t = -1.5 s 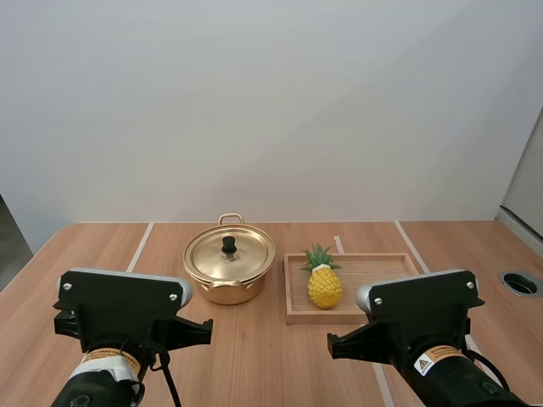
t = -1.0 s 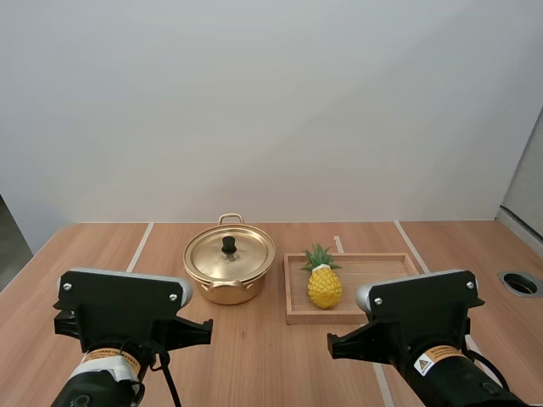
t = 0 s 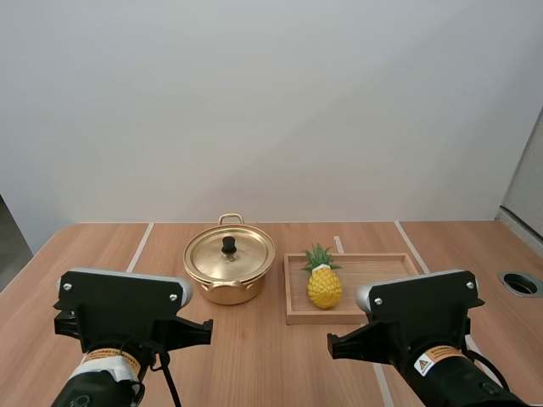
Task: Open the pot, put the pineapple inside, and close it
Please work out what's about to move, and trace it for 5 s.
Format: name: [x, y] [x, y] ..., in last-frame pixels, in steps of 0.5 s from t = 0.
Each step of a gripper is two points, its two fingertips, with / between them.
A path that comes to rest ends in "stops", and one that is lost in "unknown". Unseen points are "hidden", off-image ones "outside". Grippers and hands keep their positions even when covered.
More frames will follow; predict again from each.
robot's left gripper: [159, 287]/[159, 287] [159, 287]/[159, 287] [159, 287]/[159, 287] [160, 285]/[160, 285] [160, 282]/[160, 282] [121, 292]/[174, 284] [121, 275]/[176, 271] [54, 77]/[147, 90] [127, 130]/[183, 143] [193, 195]/[229, 220] [209, 212]/[238, 232]
robot's right gripper: [369, 301]/[369, 301] [369, 301]/[369, 301] [369, 301]/[369, 301] [369, 301]/[369, 301] [365, 301]/[365, 301] [370, 301]/[370, 301] [357, 302]/[405, 296] [396, 184]/[462, 161] [376, 209]/[429, 188] [371, 227]/[422, 206] [369, 228]/[421, 211]

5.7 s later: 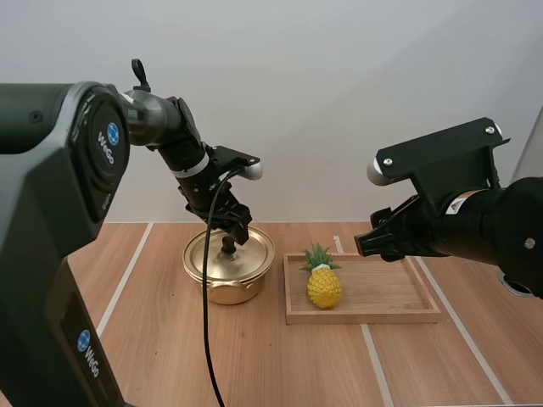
gold pot lid with black knob: [229, 253] [229, 253] [229, 174] [229, 95] [229, 32] hidden hidden hidden hidden hidden hidden
toy pineapple: [322, 279] [322, 279] [322, 279] [322, 279] [322, 279] [322, 279] [323, 278] [324, 276] [325, 273] [350, 167] [359, 72]
robot's left gripper: [219, 224]/[245, 238] [214, 233]/[238, 247] [222, 238]/[232, 244] [226, 180]/[237, 187] outside outside outside outside outside outside outside
robot's right gripper: [376, 227]/[428, 211] [376, 227]/[428, 212] [375, 227]/[427, 212] [374, 229]/[426, 214] [326, 259]/[369, 250] [314, 278]/[351, 271] [313, 269]/[346, 263] [308, 283]/[339, 279] [310, 286]/[338, 281] [300, 195]/[329, 192] [331, 92]/[368, 87]

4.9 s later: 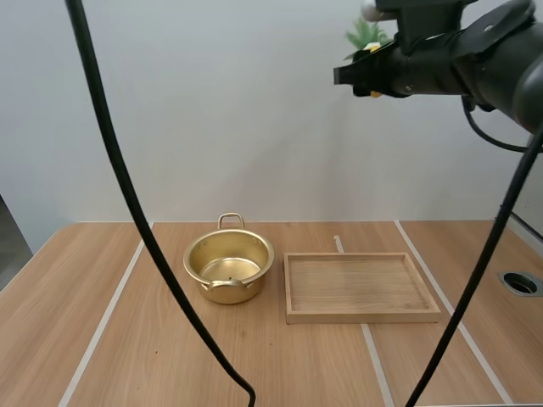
gold pot lid with black knob: hidden hidden hidden hidden hidden hidden hidden hidden [204, 98] [215, 161] [229, 238]
toy pineapple: [374, 61] [298, 116] [236, 176] [234, 241] [238, 259] [234, 266] stops
robot's left gripper: outside outside outside outside outside outside outside outside [186, 48]/[205, 58] [218, 179]/[231, 185] [224, 223]/[235, 228]
robot's right gripper: [325, 102]/[361, 96] [288, 72]/[326, 72] [222, 197]/[247, 183] [227, 254]/[248, 241] [231, 267]/[251, 254] [230, 267]/[251, 251] [251, 165]/[267, 154] [387, 47]/[387, 47] outside outside outside

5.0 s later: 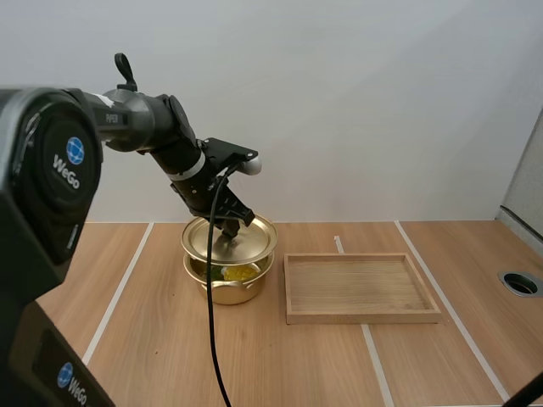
gold pot lid with black knob: [229, 238] [230, 249] stops
robot's left gripper: [224, 223]/[235, 228] [225, 235]/[236, 240] [223, 241]/[234, 247] [204, 158]/[238, 171] outside outside/[109, 12] [112, 242]/[173, 246] [120, 275]/[176, 278] [132, 274]/[164, 275] [157, 289]/[157, 289] [162, 288]/[162, 288]
robot's right gripper: outside outside outside outside [423, 66]/[423, 66] [384, 75]/[384, 75] [358, 139]/[358, 139] [355, 199]/[355, 199] [369, 229]/[369, 229] [374, 234]/[374, 234] [379, 239]/[379, 239]

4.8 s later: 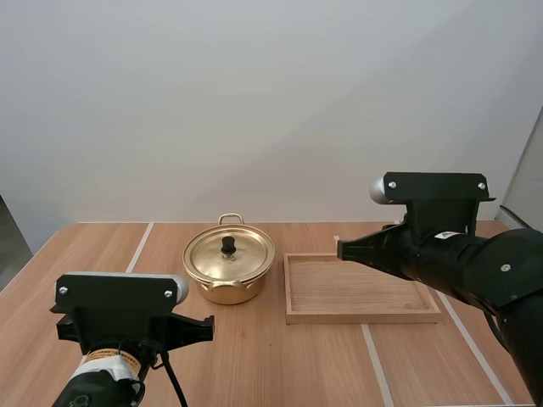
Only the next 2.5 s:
robot's right gripper: [379, 239]/[379, 239] [379, 239]/[379, 239] [390, 227]/[390, 227] [386, 240]/[386, 240] [375, 282]/[375, 282] [386, 300]/[386, 300]

